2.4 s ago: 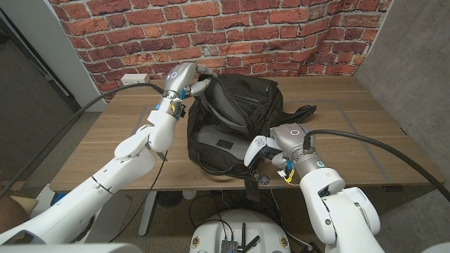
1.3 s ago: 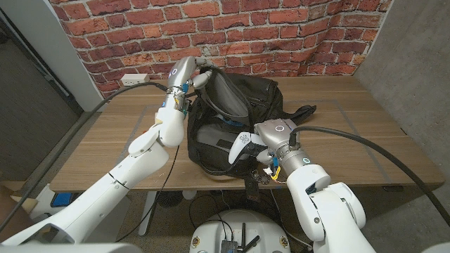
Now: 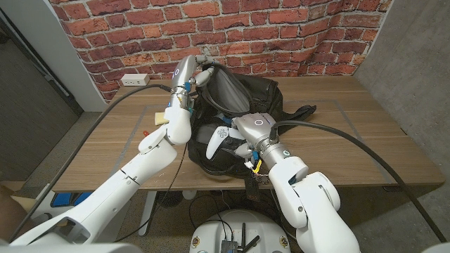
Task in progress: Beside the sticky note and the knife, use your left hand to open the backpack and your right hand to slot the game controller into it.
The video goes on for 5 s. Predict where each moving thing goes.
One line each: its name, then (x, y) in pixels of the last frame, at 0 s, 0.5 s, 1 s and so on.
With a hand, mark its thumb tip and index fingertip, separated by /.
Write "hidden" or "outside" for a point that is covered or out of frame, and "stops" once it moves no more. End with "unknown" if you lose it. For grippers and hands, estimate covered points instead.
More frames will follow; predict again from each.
white and black game controller: (228, 142) (223, 141) (218, 138) (218, 135) (218, 133) (220, 132) stops
right robot hand: (234, 151)/(232, 124) (229, 149)/(226, 123) (225, 147)/(221, 120) (224, 143)/(221, 117) (225, 140)/(222, 115) (226, 139)/(223, 115) (227, 138)/(224, 115) (227, 136)/(225, 115) stops

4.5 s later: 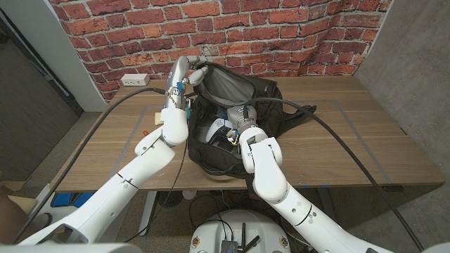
left robot hand: (207, 67)/(208, 61) (207, 68)/(207, 62) (205, 68)/(207, 62) (205, 68)/(206, 62) (205, 68)/(206, 62) (205, 68)/(207, 61) (205, 68)/(207, 61) (206, 69)/(207, 63) (206, 71)/(207, 64) (205, 73)/(206, 67) (203, 78)/(205, 71)
right robot hand: (227, 134)/(227, 116) (226, 134)/(226, 117) (225, 133)/(225, 116) (224, 131)/(224, 115) (222, 133)/(223, 116) (221, 134)/(222, 116) (220, 136)/(222, 116) (221, 142)/(224, 118) (225, 148)/(228, 124) (229, 153)/(234, 128) (236, 154)/(241, 129)

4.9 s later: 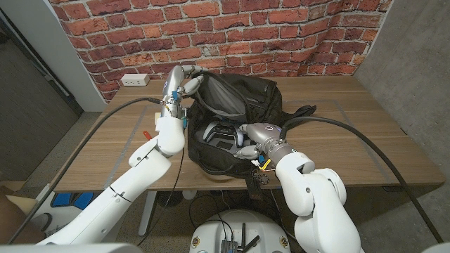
left robot hand: (203, 77)/(205, 70) (201, 81)/(204, 75) (199, 86)/(203, 80) (198, 91)/(202, 85) (196, 96)/(201, 91) (194, 103)/(200, 97) (194, 109)/(200, 104) (194, 115)/(200, 110) (191, 120)/(196, 113) (189, 123)/(193, 111) (189, 122)/(192, 108)
right robot hand: (234, 155)/(240, 129) (242, 152)/(247, 129) (248, 148)/(253, 126) (253, 143)/(259, 122) (258, 139)/(264, 119) (261, 135)/(267, 116) (264, 131)/(270, 113) (266, 129)/(273, 112) (268, 126)/(275, 110) (269, 125)/(276, 109) (271, 124)/(278, 108)

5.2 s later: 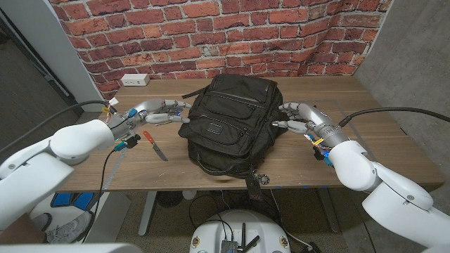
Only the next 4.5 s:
left robot hand: (190, 121)/(192, 107) (191, 116)/(193, 103) (195, 109)/(195, 97) (197, 102)/(193, 92) (200, 97)/(195, 89) (200, 93)/(195, 85) (193, 90)/(188, 82) (186, 88)/(181, 82) (179, 93)/(175, 84) (172, 97)/(169, 86)
right robot hand: (272, 124)/(278, 108) (276, 120)/(283, 105) (281, 113)/(289, 100) (287, 107)/(295, 96) (292, 103)/(299, 93) (297, 96)/(304, 89) (302, 92)/(307, 88) stops

